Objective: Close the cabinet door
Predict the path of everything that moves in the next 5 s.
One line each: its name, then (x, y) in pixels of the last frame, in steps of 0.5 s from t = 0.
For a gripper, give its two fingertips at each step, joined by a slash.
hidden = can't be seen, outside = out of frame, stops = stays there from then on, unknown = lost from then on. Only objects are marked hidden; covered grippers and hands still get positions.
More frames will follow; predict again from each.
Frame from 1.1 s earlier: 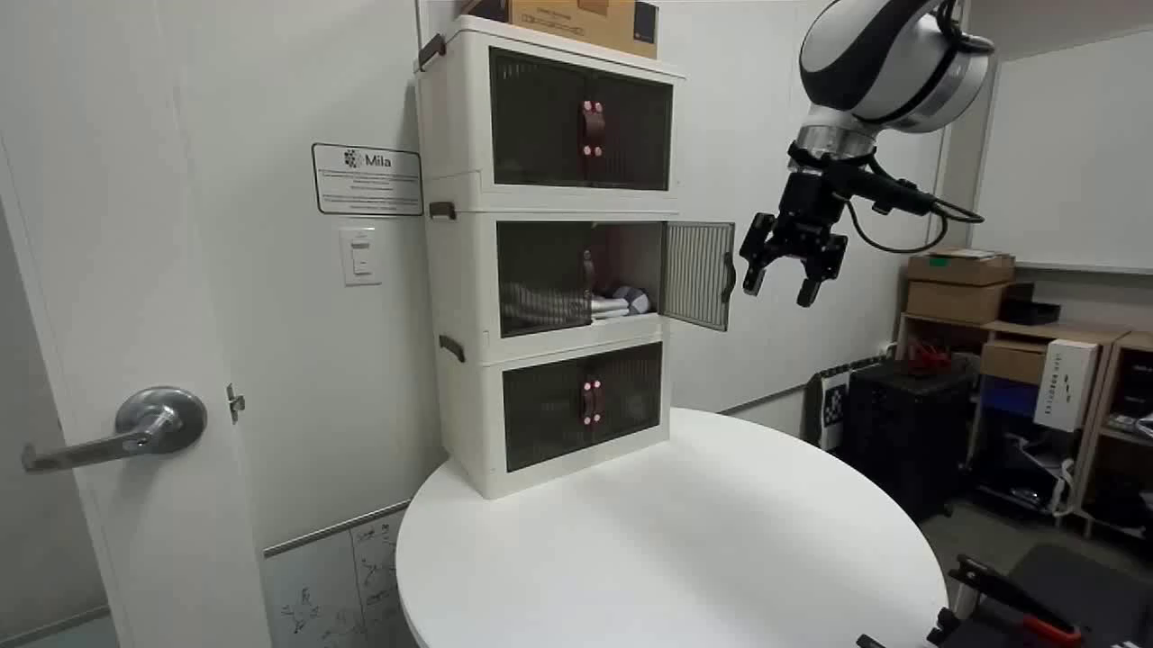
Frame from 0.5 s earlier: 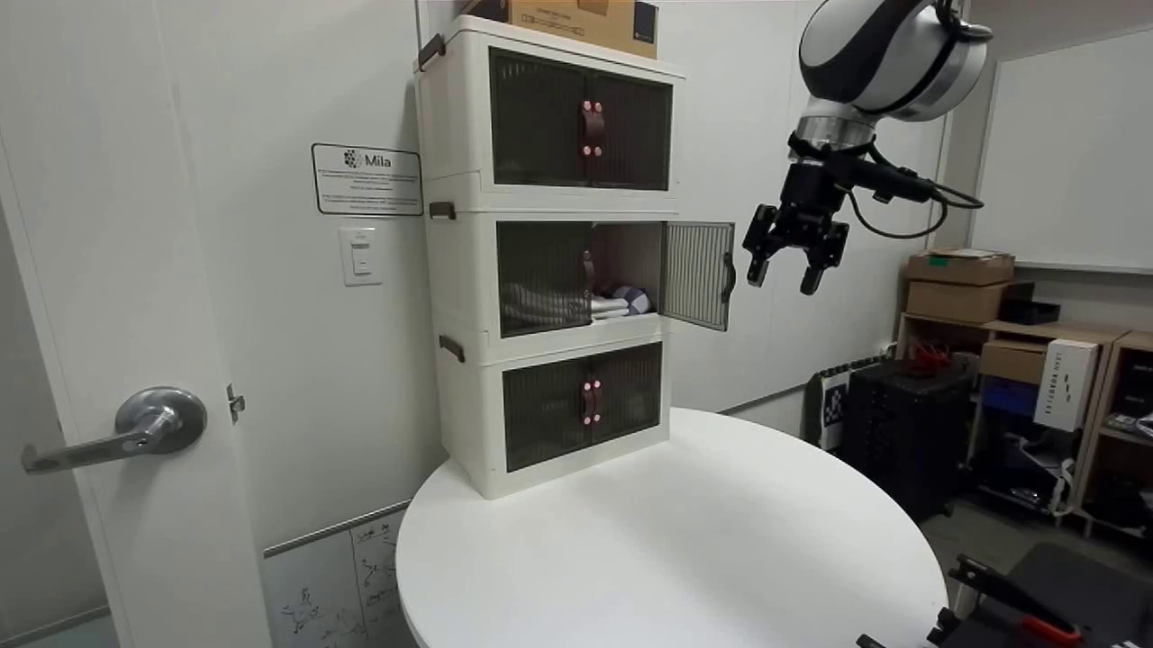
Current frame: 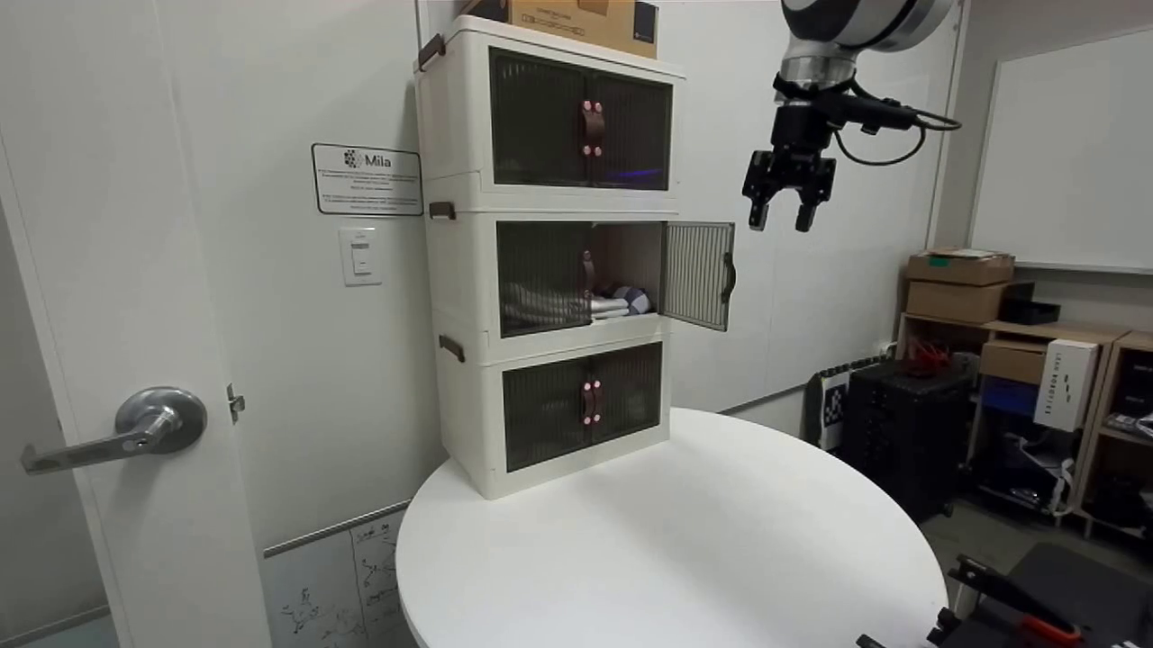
ribbed translucent cabinet door: (697, 274) (697, 274) (697, 274) (697, 274) (697, 274) (694, 274) (679, 275) (673, 275) (667, 275) (662, 275) (658, 275)
gripper: (801, 230)/(758, 231) (775, 192)/(744, 195) (767, 194)/(736, 198) (752, 210)/(722, 214) (739, 234)/(710, 237) (722, 243)/(696, 244) (701, 247)/(677, 249) (690, 244)/(670, 247) (671, 243)/(657, 247) (669, 244)/(657, 247) (726, 212)/(714, 211)

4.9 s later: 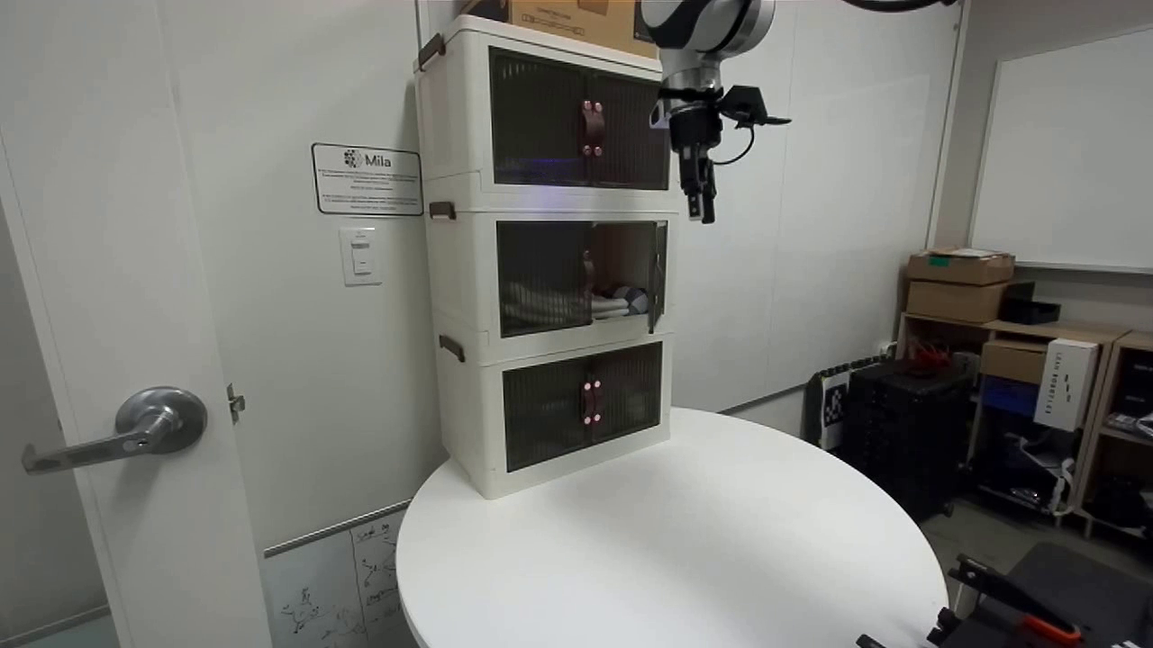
ribbed translucent cabinet door: (658, 275) (658, 275) (658, 275) (658, 275) (653, 275) (641, 273) (635, 272) stops
gripper: (709, 224)/(698, 224) (764, 197)/(752, 200) (745, 222)/(736, 229) (706, 242)/(705, 249) (675, 264)/(673, 276) (656, 272)/(648, 281) (641, 276)/(621, 281) (631, 276)/(605, 282) (640, 268)/(611, 276) (690, 241)/(658, 245) (729, 260)/(694, 257)

